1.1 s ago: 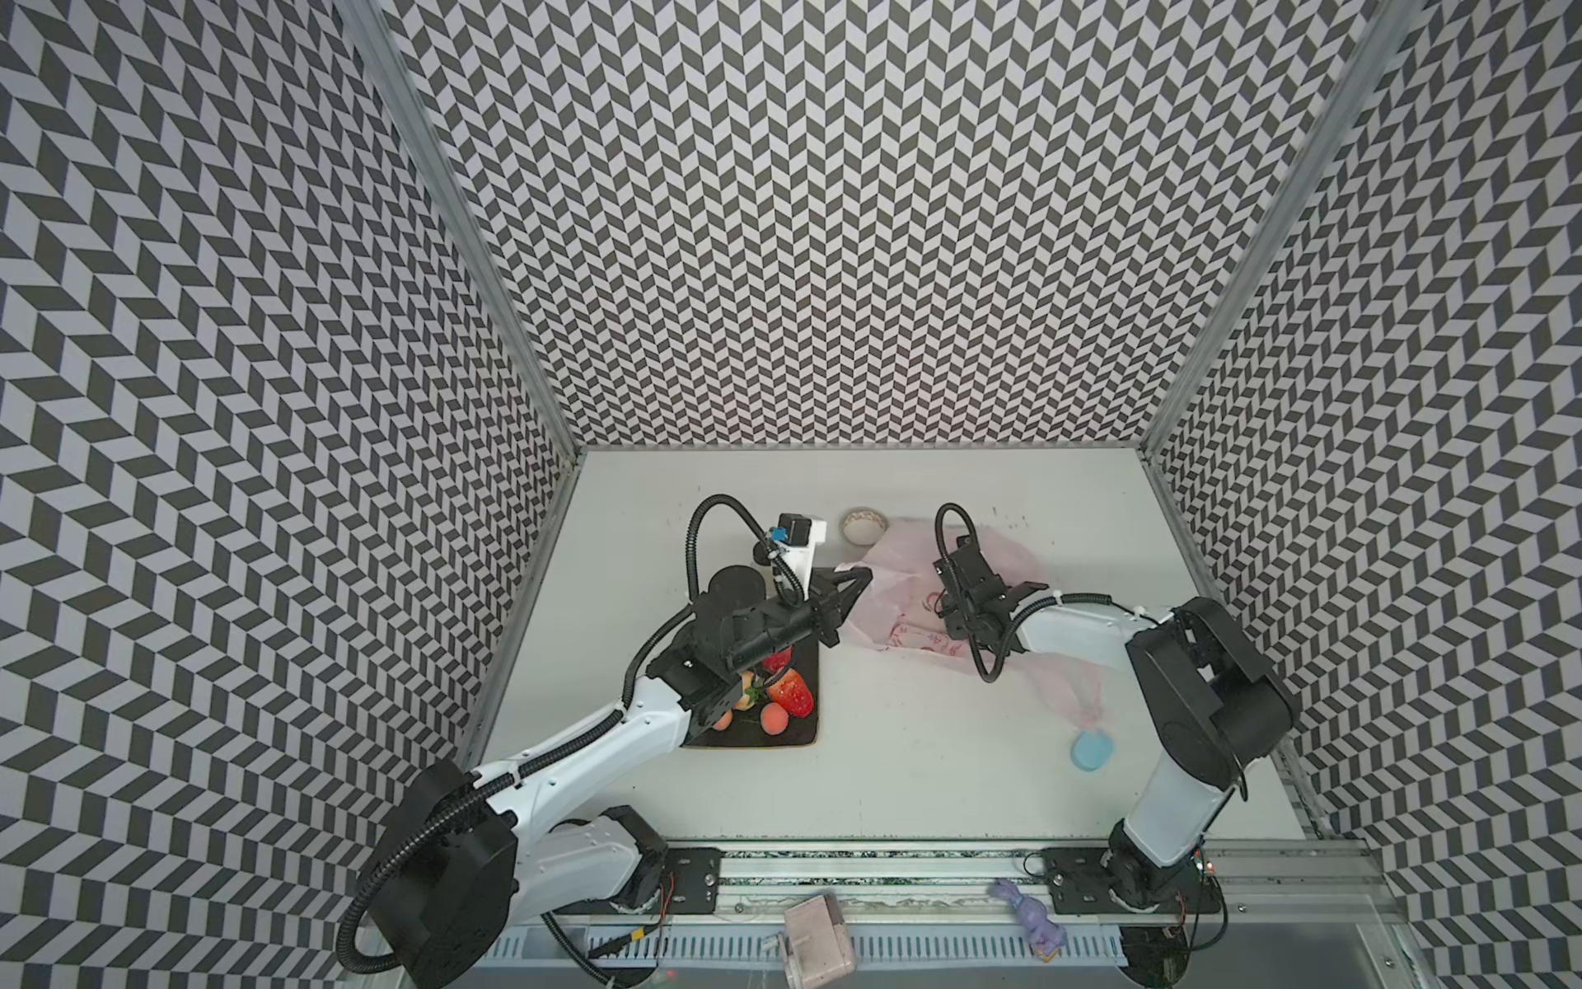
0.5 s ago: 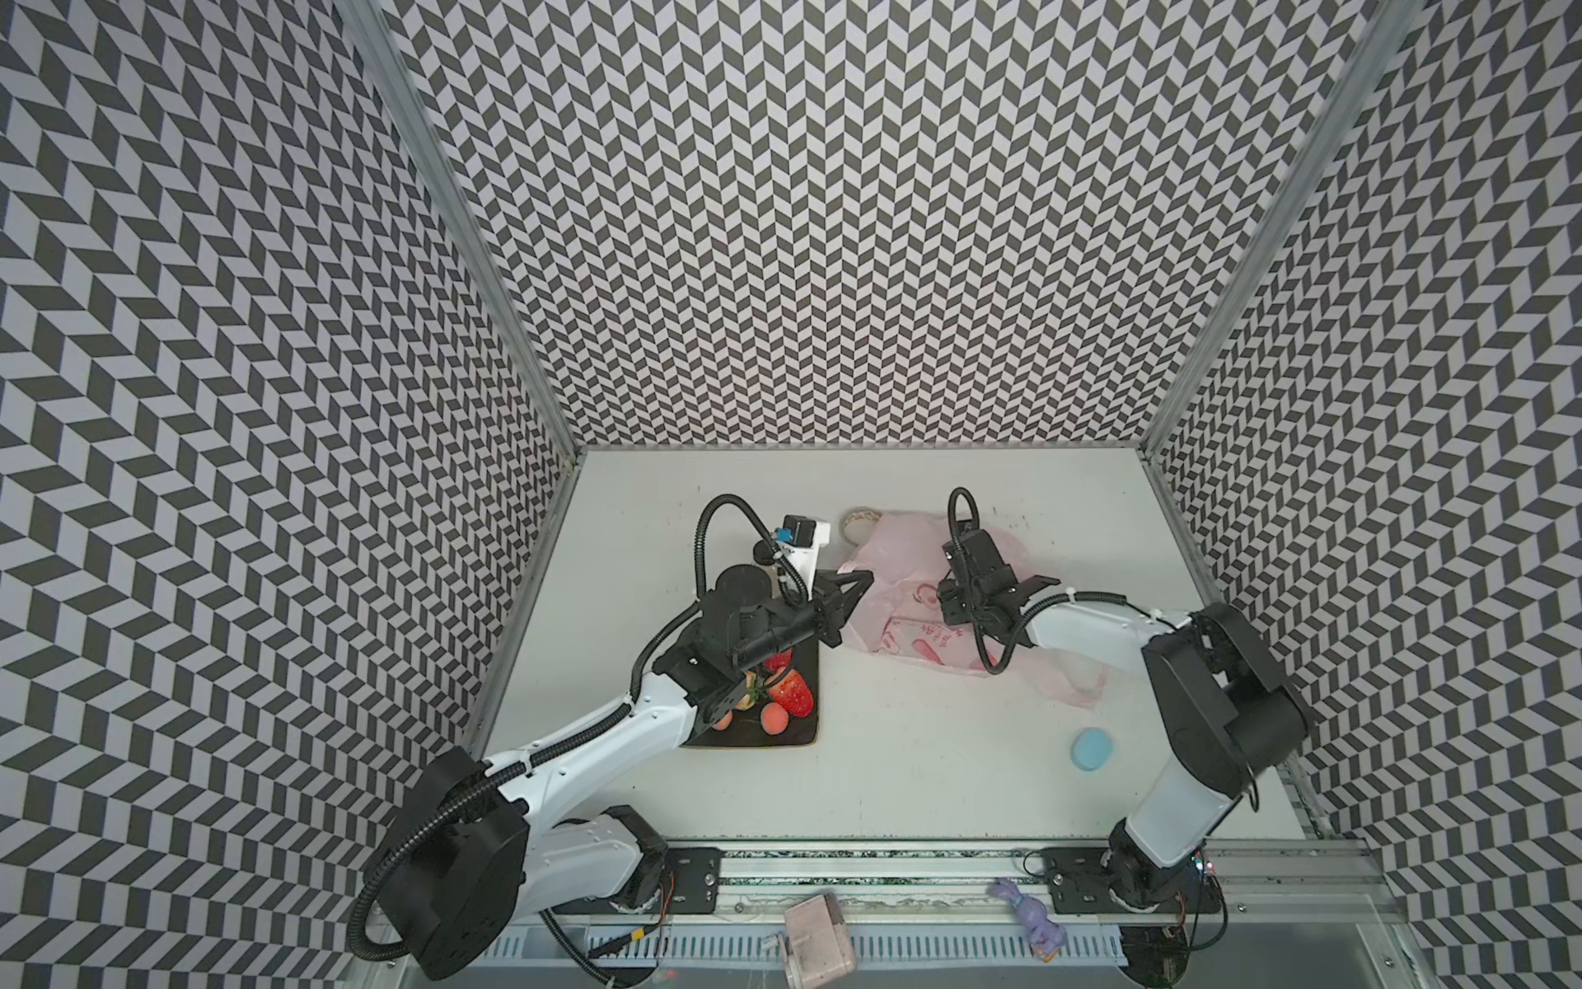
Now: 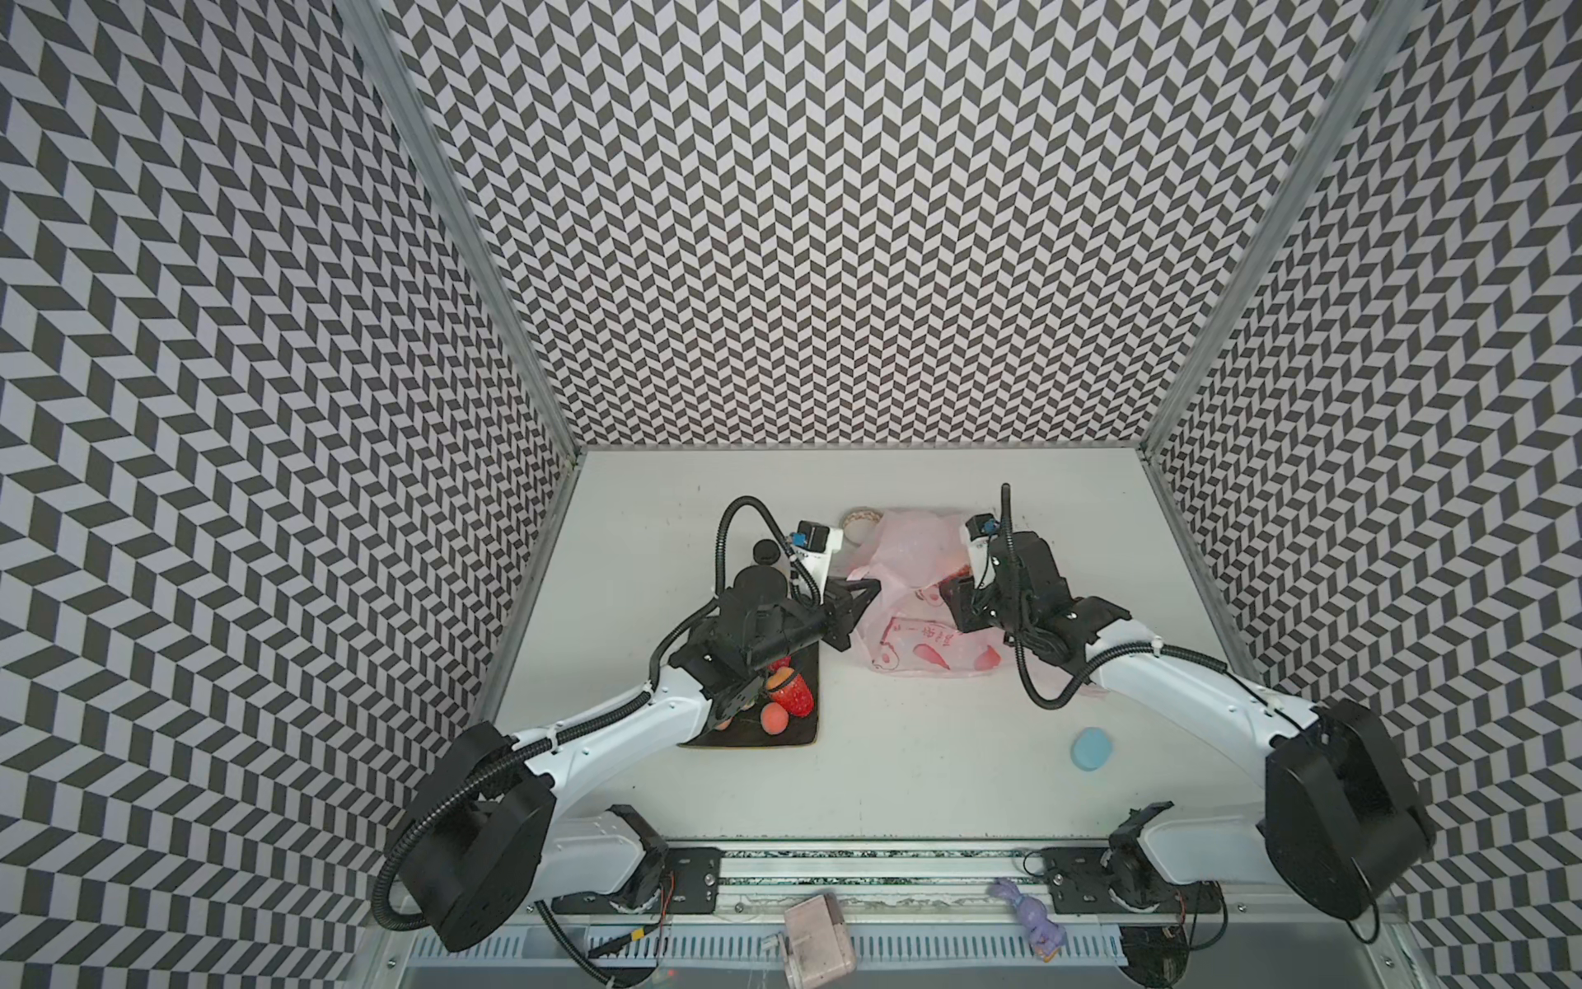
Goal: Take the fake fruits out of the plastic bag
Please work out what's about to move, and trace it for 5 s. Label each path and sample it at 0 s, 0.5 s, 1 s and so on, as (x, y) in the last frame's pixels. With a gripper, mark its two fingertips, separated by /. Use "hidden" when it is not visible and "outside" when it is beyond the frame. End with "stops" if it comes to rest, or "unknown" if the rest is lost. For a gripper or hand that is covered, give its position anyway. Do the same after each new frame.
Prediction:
orange-red fake apple: (954, 588) (984, 606) (1022, 596) (1024, 573) (913, 579) (785, 616) (747, 639) stops
left gripper: (878, 581)/(880, 586) (901, 589)/(906, 596) (926, 601)/(946, 621) (892, 583)/(937, 640) (741, 560)/(799, 588) (620, 577)/(678, 549) (604, 592)/(655, 548) (618, 588)/(672, 546) (591, 556)/(653, 524) (566, 581)/(623, 556) (605, 595)/(653, 580)
right gripper: (939, 588)/(966, 576) (968, 622)/(999, 611) (1002, 614)/(1037, 606) (1004, 592)/(1041, 585) (899, 601)/(930, 582) (778, 636)/(799, 609) (742, 652)/(760, 628) (747, 655)/(766, 635) (915, 514)/(966, 497) (1100, 541)/(1152, 537) (1065, 568)/(1113, 568)

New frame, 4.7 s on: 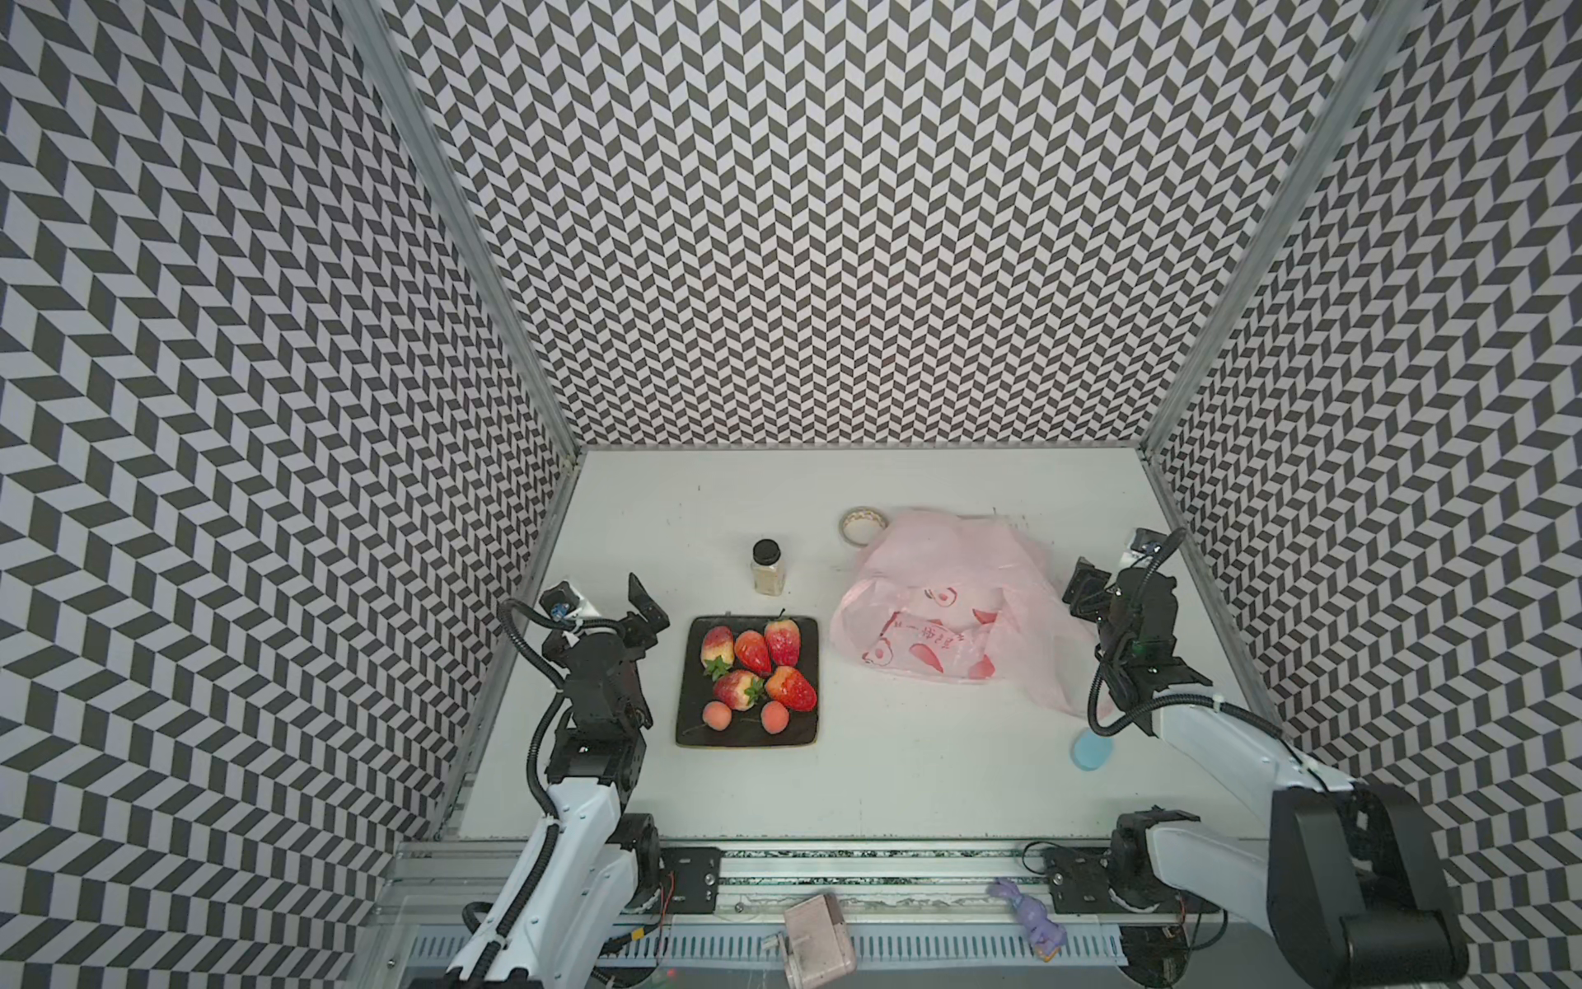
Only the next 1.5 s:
left gripper: (581, 593)/(630, 571) (620, 596)/(667, 586) (648, 586)/(690, 574) (650, 571)/(690, 559)
right gripper: (1080, 559)/(1130, 556) (1056, 574)/(1102, 576) stops

